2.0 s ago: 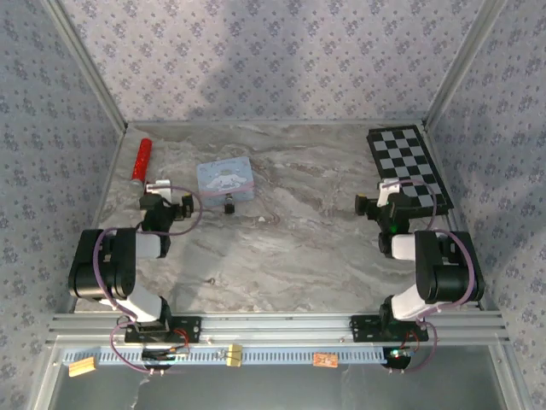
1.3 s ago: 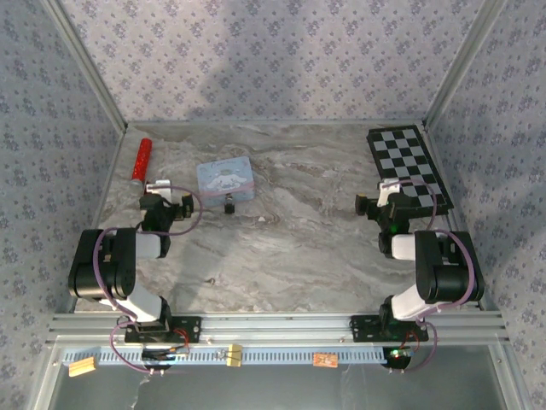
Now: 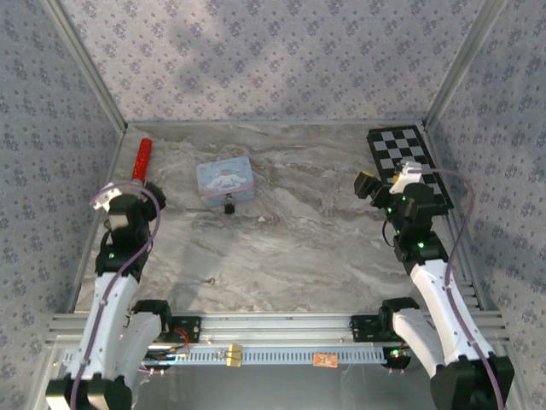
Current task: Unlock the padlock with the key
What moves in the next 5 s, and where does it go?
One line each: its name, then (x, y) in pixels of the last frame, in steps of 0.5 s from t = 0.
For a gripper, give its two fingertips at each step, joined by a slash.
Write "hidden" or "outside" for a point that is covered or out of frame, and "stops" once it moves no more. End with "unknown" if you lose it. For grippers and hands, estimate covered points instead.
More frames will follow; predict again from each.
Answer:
robot's left gripper: (123, 211)/(148, 188) (145, 234)/(169, 215) (142, 237)/(166, 219) (132, 242)/(156, 223) (129, 244)/(153, 224) (129, 244)/(153, 225) (130, 244)/(153, 225) (130, 244)/(154, 225) (130, 244)/(154, 225) (132, 244)/(156, 225) (157, 237)/(179, 220)
robot's right gripper: (363, 173)/(393, 179) (336, 198)/(362, 205) (247, 240)/(276, 231) (209, 266)/(233, 254) (207, 274)/(224, 266) (207, 280)/(218, 275) (211, 283)/(218, 279) (212, 281)/(217, 279) (212, 280)/(217, 278) (214, 279)/(215, 278) (232, 264)/(233, 264)

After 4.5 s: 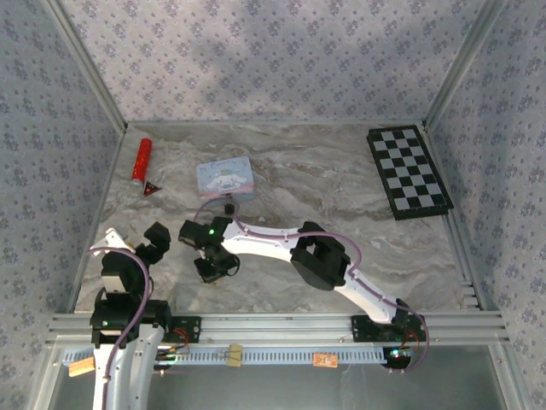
robot's left gripper: (133, 244)/(157, 225) (159, 236)/(181, 219) (190, 231)/(210, 218) (211, 226)/(229, 220) (232, 217)/(245, 222) (247, 211)/(255, 220) (249, 209)/(254, 217) (251, 213)/(253, 217) (251, 216)/(252, 217) (252, 215)/(252, 215) (265, 198)/(265, 199)
robot's right gripper: (214, 279)/(215, 278) (233, 262)/(233, 262) (253, 239)/(253, 239) (259, 214)/(259, 214) (261, 200)/(262, 200) (251, 199)/(251, 199) (253, 199)/(253, 199) (247, 205)/(248, 205) (249, 203)/(249, 203) (254, 201)/(254, 201) (287, 194)/(300, 198)

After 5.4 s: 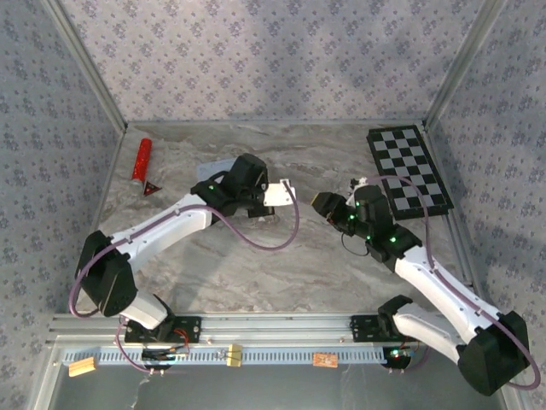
small silver key: hidden (287, 193) (289, 197) (289, 200) (288, 203) (288, 206) (290, 201) (279, 199) (269, 200) stops
robot's left gripper: (277, 196)/(277, 196) (283, 198)/(283, 199) (285, 194)/(285, 195) (283, 200)/(283, 201) (284, 202)/(284, 203) (284, 202)/(284, 203) (269, 188)/(273, 205) (254, 189)/(265, 197) (260, 197)/(266, 200) stops
robot's right gripper: (313, 200)/(322, 208) (301, 198)/(305, 206) (296, 200)/(299, 207) (290, 204)/(292, 210) (289, 204)/(291, 209) (290, 205)/(291, 206) (298, 207)/(298, 207) (283, 204)/(283, 204) (272, 204)/(272, 203) stops

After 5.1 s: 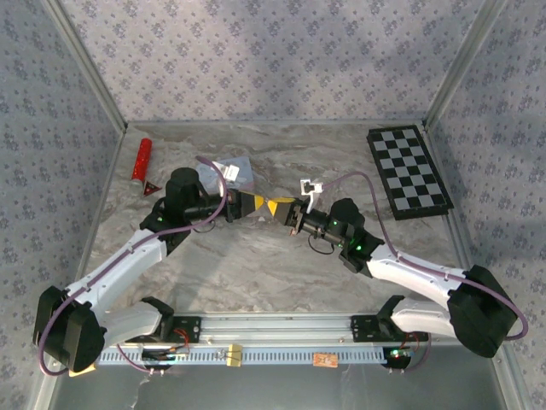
small silver key: (265, 200) (264, 202) (262, 200) (267, 211) (272, 221) (272, 221) (271, 221) (270, 221) (278, 211) (282, 212) (284, 213)
robot's left gripper: (262, 200)/(263, 200) (261, 201)/(261, 201) (257, 197)/(257, 198) (267, 216)/(267, 217) (269, 220)/(269, 220) (269, 220)/(269, 220) (269, 219)/(269, 220) (268, 218)/(268, 219) (235, 193)/(248, 199) (216, 212)/(232, 212) (219, 210)/(231, 208)
robot's right gripper: (271, 202)/(271, 202) (271, 202)/(274, 200) (284, 207)/(294, 198) (277, 223)/(281, 212) (275, 226)/(276, 218) (274, 225)/(275, 221) (273, 226)/(273, 223) (272, 224)/(272, 224) (281, 212)/(281, 212) (285, 215)/(285, 215) (287, 219)/(287, 219)

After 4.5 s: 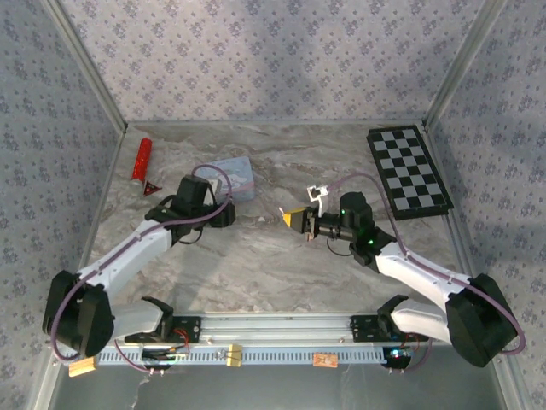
small silver key: (282, 212) (284, 213) (285, 215) (284, 216) (283, 218) (280, 220) (270, 228) (260, 235) (253, 237) (252, 237) (249, 228)
light blue tin box: (225, 181) (225, 181) (225, 181) (225, 181) (225, 181) (225, 182) (229, 187) (234, 192) (238, 196) (241, 197) (245, 198)
robot's left gripper: (216, 212)/(232, 212) (219, 210)/(231, 208) (221, 210)/(233, 209) (224, 208)/(234, 206) (227, 206)/(234, 204) (230, 204)/(233, 204) (232, 207)/(235, 206) (236, 210)/(238, 210) (239, 215)/(241, 214) stops
robot's right gripper: (285, 216)/(285, 216) (287, 219)/(287, 219) (288, 220)/(288, 220) (288, 219)/(288, 219) (286, 221)/(287, 221) (285, 223)/(285, 223) (281, 228)/(282, 228) (260, 237)/(261, 237) (255, 237)/(255, 237) (255, 237)/(255, 237) (252, 230)/(252, 230)

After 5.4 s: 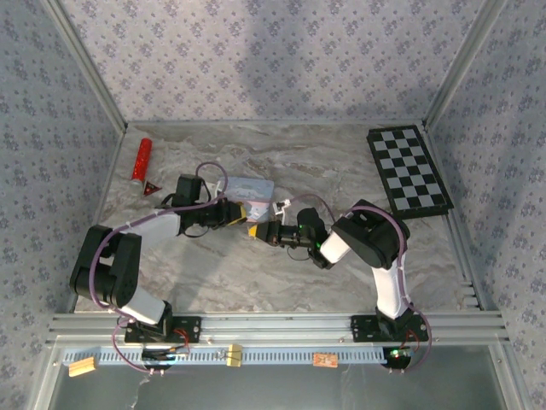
small silver key: (248, 228) (247, 227) (248, 226) (249, 225) (251, 223) (253, 222) (254, 221) (255, 219) stops
robot's right gripper: (250, 231)/(251, 231) (250, 230)/(250, 230) (251, 229)/(251, 229) (251, 227)/(251, 227) (252, 227)/(252, 227) (254, 224)/(254, 224) (256, 224)/(256, 224) (258, 221)/(258, 222) (258, 220)/(258, 220) stops

